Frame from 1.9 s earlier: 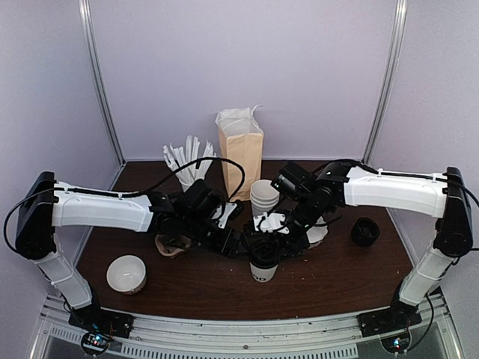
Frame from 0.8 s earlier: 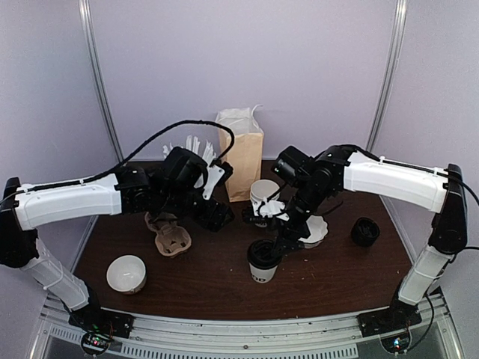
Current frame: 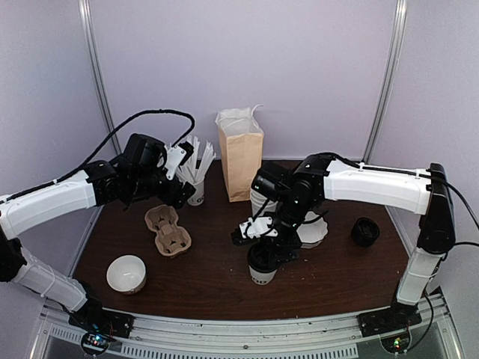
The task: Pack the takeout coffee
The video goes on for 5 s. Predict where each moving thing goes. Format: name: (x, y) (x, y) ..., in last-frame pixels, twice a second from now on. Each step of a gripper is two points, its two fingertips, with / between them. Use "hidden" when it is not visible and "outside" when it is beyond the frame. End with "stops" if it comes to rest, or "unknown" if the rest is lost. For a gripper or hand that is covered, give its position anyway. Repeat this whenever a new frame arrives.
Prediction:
white coffee cup with black lid: (263, 263) (263, 265) (263, 267) (273, 252) (315, 210) (348, 196) (353, 204) stops
robot's left gripper: (172, 175)/(194, 191) (173, 176)/(194, 192) (175, 179)/(196, 195) (174, 179)/(195, 195) (174, 179)/(194, 195) (174, 181)/(194, 197) (175, 182)/(195, 198) (178, 183)/(197, 197) (182, 166)/(199, 178) (200, 135)/(219, 137) (215, 126)/(234, 126)
robot's right gripper: (271, 268)/(263, 243) (273, 270)/(264, 245) (271, 269)/(263, 246) (279, 258)/(273, 235) (321, 202)/(326, 185) (349, 194)/(360, 183) (350, 201)/(363, 189) (350, 189)/(364, 178) (331, 180)/(343, 166) (318, 185)/(328, 170) (320, 189)/(330, 174)

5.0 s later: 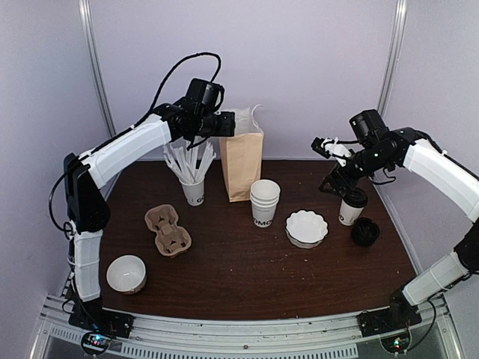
brown paper bag: (241, 155) (241, 155) (242, 155) (241, 155) (241, 155) (239, 155) (243, 155) (248, 138) (254, 120) (260, 185) (258, 230)
robot's left gripper: (215, 126)/(234, 126) (220, 129)/(232, 130) (224, 126)/(229, 127) (232, 112)/(232, 112) (214, 106)/(235, 109) (214, 129)/(231, 131) (225, 122)/(225, 122) (225, 76)/(225, 76) (221, 57)/(221, 57) (240, 119)/(240, 119) (247, 181)/(247, 181)
robot's right gripper: (320, 190)/(330, 175) (323, 189)/(333, 173) (324, 191)/(335, 175) (325, 191)/(336, 175) (326, 191)/(337, 175) (327, 191)/(338, 175) (329, 191)/(340, 175) (335, 188)/(347, 173) (344, 180)/(358, 167) (352, 168)/(366, 155) (337, 165)/(343, 149)

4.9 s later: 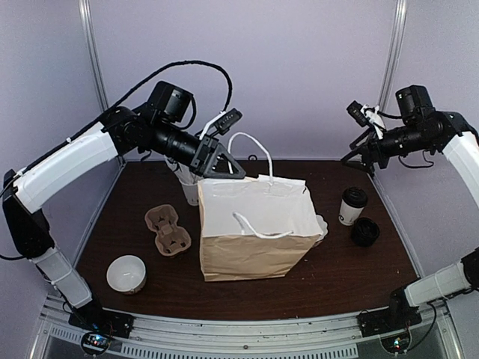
brown paper bag: (258, 228) (256, 243) (255, 247) (255, 247) (255, 247) (263, 250) (285, 243) (291, 240) stops
cardboard cup carrier: (168, 230) (168, 230) (168, 230) (168, 230) (168, 230) (168, 230) (168, 230) (168, 230) (172, 231) (187, 234) (189, 234)
robot's left gripper: (244, 176)/(244, 176) (261, 195)/(263, 194) (216, 170)/(226, 181) (151, 188)/(168, 195) (153, 194)/(169, 201) (155, 196)/(170, 202) (156, 221)/(168, 224) (175, 236)/(179, 237) (183, 247)/(185, 247) (213, 221)/(217, 222) (181, 219)/(188, 228)
robot's right gripper: (342, 162)/(350, 148) (305, 192)/(302, 172) (295, 200)/(294, 180) (287, 204)/(285, 181) (267, 210)/(269, 197) (271, 202)/(271, 202) (297, 195)/(297, 195) (297, 195)/(297, 195) (297, 195)/(297, 195) (299, 195)/(299, 195) (303, 195)/(303, 195)

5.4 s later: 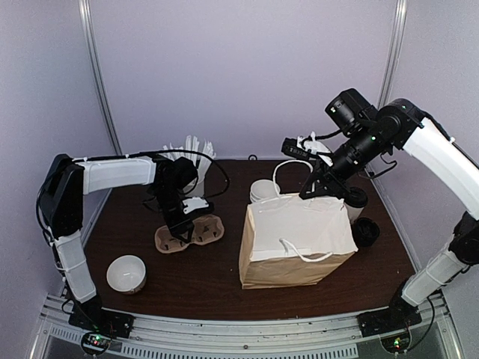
brown paper bag: (295, 242) (293, 242) (294, 242) (294, 243) (290, 246) (281, 247) stops
cardboard cup carrier: (189, 233) (189, 233) (189, 233) (190, 229) (192, 208) (192, 174) (207, 146) (244, 137) (285, 137) (313, 149) (320, 170)
robot's left gripper: (183, 232)/(188, 242) (186, 227)/(190, 236) (188, 231)/(191, 240) (189, 232)/(192, 239) (191, 206)/(194, 214) (187, 169)/(190, 177) (201, 145)/(202, 153) (238, 130)/(236, 138) (285, 143)/(282, 151) (312, 154)/(311, 163) (316, 172)/(316, 183)
robot's right gripper: (302, 196)/(302, 196) (301, 197)/(301, 197) (301, 197)/(301, 197) (301, 198)/(301, 198) (297, 200)/(297, 200) (280, 199)/(280, 196) (299, 194)/(299, 178) (325, 197)/(324, 181) (334, 199)/(332, 183) (335, 201)/(333, 185) (347, 201)/(345, 185)

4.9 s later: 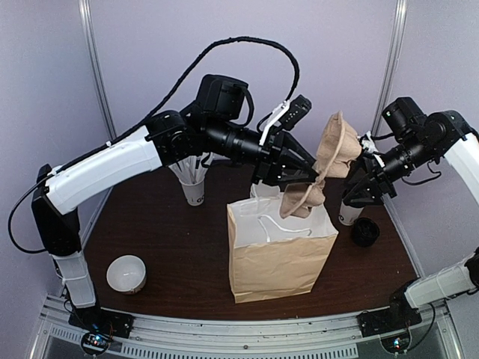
brown paper bag: (279, 246) (278, 246) (277, 246) (274, 246) (271, 247) (270, 247) (273, 248) (274, 248) (274, 245) (273, 229) (272, 243)
cardboard cup carrier: (321, 166) (309, 198) (290, 211) (274, 222) (268, 232) (266, 240) hidden hidden hidden hidden hidden
robot's left gripper: (316, 168)/(316, 178) (301, 198)/(303, 208) (279, 211)/(282, 221) (268, 220)/(271, 229) (265, 231)/(268, 240) (263, 244)/(266, 254) (265, 254)/(267, 264) (261, 261)/(265, 273) (258, 252)/(268, 279) (260, 235)/(270, 265) (260, 240)/(265, 262)
robot's right gripper: (345, 202)/(343, 186) (346, 205)/(345, 190) (345, 206)/(344, 191) (344, 209)/(342, 194) (343, 212)/(342, 197) (342, 213)/(340, 198) (341, 214)/(340, 199) (340, 214)/(339, 199) (340, 214)/(338, 199) (338, 213)/(336, 200) (338, 216)/(335, 202)

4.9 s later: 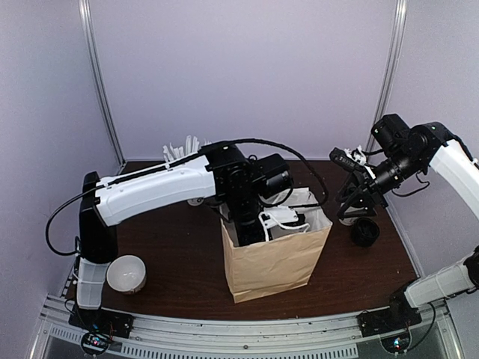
brown paper bag: (274, 244) (259, 240) (260, 237) (260, 236) (265, 230) (263, 210) (257, 206) (280, 242) (287, 248) stops
robot's left gripper: (259, 243)/(265, 264) (262, 190)/(269, 218) (248, 171)/(258, 203) (237, 188)/(241, 213) (246, 172)/(246, 172) (248, 117)/(248, 117) (249, 141)/(249, 141) (239, 141)/(249, 165) (243, 172)/(250, 198) (272, 196)/(276, 217) (272, 187)/(272, 187)
robot's right gripper: (338, 216)/(335, 202) (339, 210)/(335, 195) (321, 221)/(313, 201) (290, 229)/(284, 218) (280, 189)/(280, 189) (266, 135)/(266, 135) (261, 146)/(261, 146) (266, 189)/(259, 166) (327, 193)/(316, 163) (340, 236)/(328, 211) (301, 190)/(301, 190)

